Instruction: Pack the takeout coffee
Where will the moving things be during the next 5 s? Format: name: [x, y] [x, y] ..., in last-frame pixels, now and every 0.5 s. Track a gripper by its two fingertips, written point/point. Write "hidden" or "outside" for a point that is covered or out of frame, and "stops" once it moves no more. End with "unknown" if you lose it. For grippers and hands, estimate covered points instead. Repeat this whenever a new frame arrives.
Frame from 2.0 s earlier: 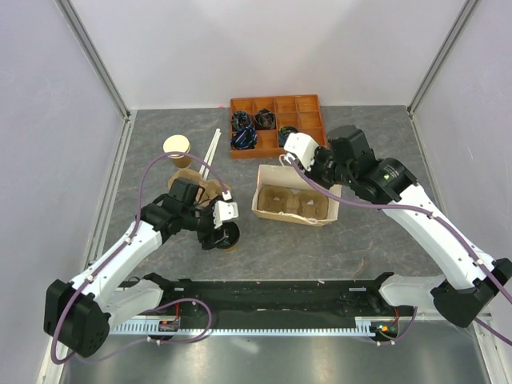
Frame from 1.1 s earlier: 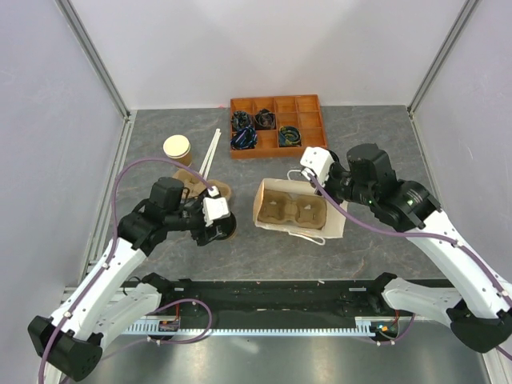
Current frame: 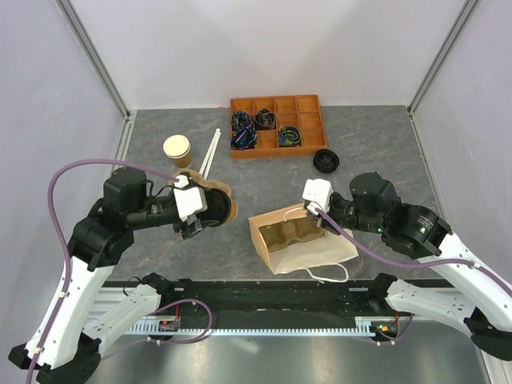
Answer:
coffee cup with black lid: [218, 207] [221, 205] [222, 201] [222, 199] [230, 192] [261, 207] [269, 214] [267, 223] [267, 223] [272, 225] [275, 234]
brown paper bag: [300, 238] [298, 228] [296, 205] [293, 207] [292, 211] [290, 213] [289, 219] [286, 223] [284, 225] [283, 229] [281, 233]
cardboard cup carrier: [291, 232] [292, 220] [292, 203] [294, 204] [293, 207] [292, 208] [289, 212] [285, 215] [283, 217] [281, 219] [279, 222]
robot's left gripper: [213, 192]/[219, 219] [218, 190]/[223, 217] [216, 187]/[224, 213] [215, 185]/[224, 211] [221, 174]/[229, 202] [258, 193]/[258, 225] [272, 207]/[270, 234] [268, 217]/[264, 242] [271, 217]/[267, 241] [279, 219]/[275, 243] [281, 234]/[275, 257]
robot's right gripper: [306, 214]/[306, 214] [306, 205]/[306, 205] [312, 180]/[312, 180] [310, 185]/[310, 185] [304, 189]/[304, 189] [301, 189]/[301, 189] [297, 194]/[297, 194] [295, 200]/[295, 200] [293, 203]/[293, 203] [291, 206]/[291, 206] [289, 212]/[289, 212]

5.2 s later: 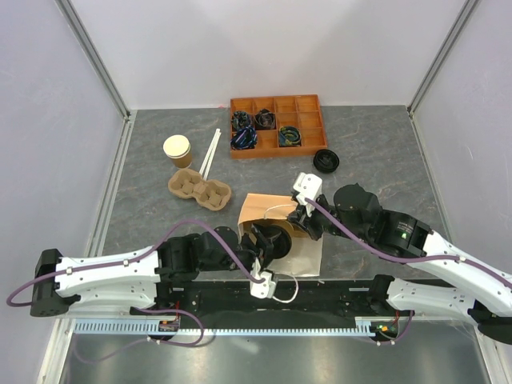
coffee cup with black lid: [276, 238] [282, 235] [284, 234] [284, 236] [284, 237] [286, 234] [286, 234] [287, 234] hidden hidden hidden
brown paper bag: [281, 234] [282, 234] [281, 237] [279, 238] [277, 239] [272, 240] [270, 240] [268, 240] [268, 240] [269, 234] [271, 225]
robot's left gripper: [281, 234]/[275, 256] [288, 228]/[283, 250] [289, 232]/[283, 253] [286, 232]/[282, 255] [287, 232]/[287, 255] [290, 226]/[290, 249] [289, 227]/[290, 249] [289, 228]/[288, 250] [287, 231]/[285, 255] [287, 226]/[286, 249] [290, 218]/[289, 241]
robot's right gripper: [287, 217]/[287, 217] [285, 219]/[285, 219] [284, 217]/[284, 217] [283, 218]/[283, 218] [281, 220]/[281, 220] [277, 223]/[277, 223] [275, 225]/[275, 225] [274, 226]/[274, 226] [272, 221]/[272, 221] [270, 212]/[274, 209] [272, 204]/[277, 200]

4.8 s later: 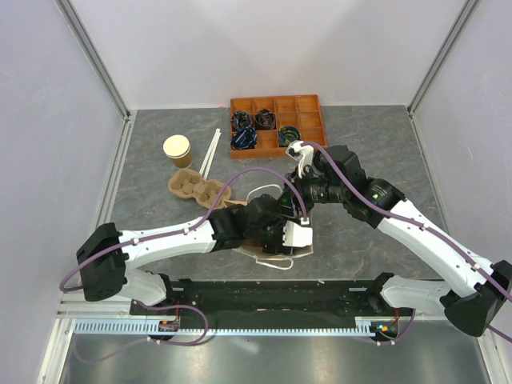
brown paper bag: [270, 228] [272, 221] [272, 218] [272, 216] [272, 214] [274, 211] [274, 210] [274, 211] [273, 213] [274, 217] [276, 223]
robot's left gripper: [288, 221]/[287, 244] [292, 217]/[290, 240] [293, 215]/[292, 237] [295, 214]/[292, 236] [295, 214]/[292, 236] stops
robot's right gripper: [270, 210]/[276, 205] [274, 201]/[280, 197] [277, 200]/[287, 191] [283, 195]/[293, 186] [291, 195]/[300, 185] [296, 191]/[296, 191] [296, 191]/[296, 191] [296, 192]/[296, 192] [296, 193]/[296, 193] [297, 197]/[297, 197] [300, 200]/[300, 200]

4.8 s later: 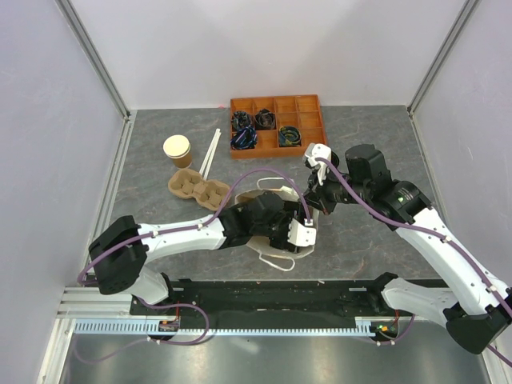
robot's left gripper: [297, 211]/[294, 236] [293, 211]/[290, 239] [285, 214]/[283, 239] [284, 212]/[283, 239] [281, 214]/[279, 241] [276, 219]/[273, 247] [271, 222]/[269, 246] [276, 217]/[274, 242] [278, 213]/[276, 239] [280, 214]/[278, 238] [285, 216]/[283, 239]

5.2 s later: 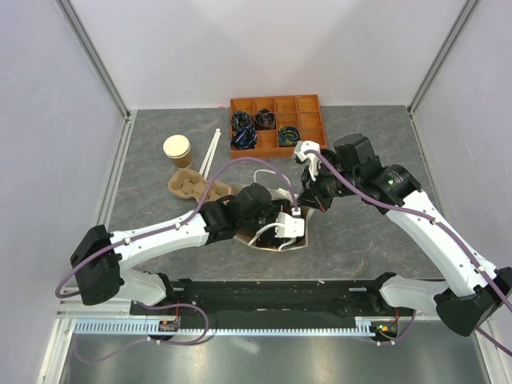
brown paper bag: [270, 217] [269, 218] [270, 219] [269, 221] stops
robot's left gripper: [283, 215]/[282, 238] [280, 211]/[279, 240] [280, 211]/[279, 240] [278, 211]/[276, 240] [276, 207]/[274, 237] [276, 204]/[274, 231] [275, 195]/[276, 220] [265, 157]/[274, 184] [215, 115]/[235, 128] [203, 130]/[227, 137] [215, 137]/[228, 140]
robot's right gripper: [296, 203]/[296, 203] [296, 200]/[296, 200] [299, 203]/[299, 203] [299, 204]/[299, 204] [299, 207]/[299, 207] [300, 209]/[300, 209] [299, 207]/[299, 207] [298, 201]/[298, 201] [296, 201]/[300, 194] [292, 198]/[304, 173] [304, 165]/[325, 140]

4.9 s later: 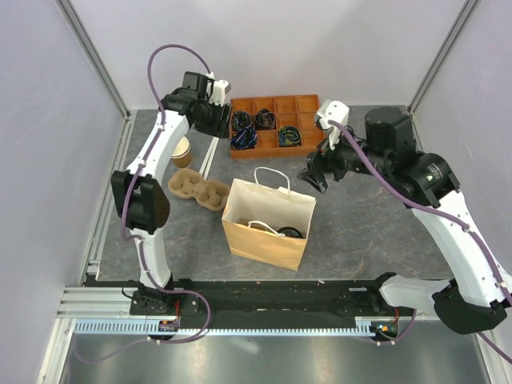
white wrapped straw: [212, 156] [212, 156] [212, 156] [212, 156] [214, 155] [217, 134] [219, 107] [232, 128] [255, 175] [271, 201] [272, 217]
robot's left gripper: [214, 132]/[228, 136] [211, 149]/[221, 152] [207, 153]/[216, 156] [209, 159]/[217, 162] [213, 159]/[215, 160] [216, 146]/[216, 146] [217, 97]/[217, 97] [225, 128]/[225, 128] [256, 191]/[256, 191] [266, 200]/[266, 200] [262, 195]/[262, 207]
robot's right gripper: [299, 173]/[317, 147] [314, 145]/[338, 127] [312, 144]/[335, 128] [311, 144]/[334, 129] [310, 143]/[333, 128] [311, 139]/[334, 124] [310, 150]/[331, 132] [313, 172]/[331, 153] [315, 177]/[333, 157] [317, 181]/[334, 160] [319, 182]/[337, 160]

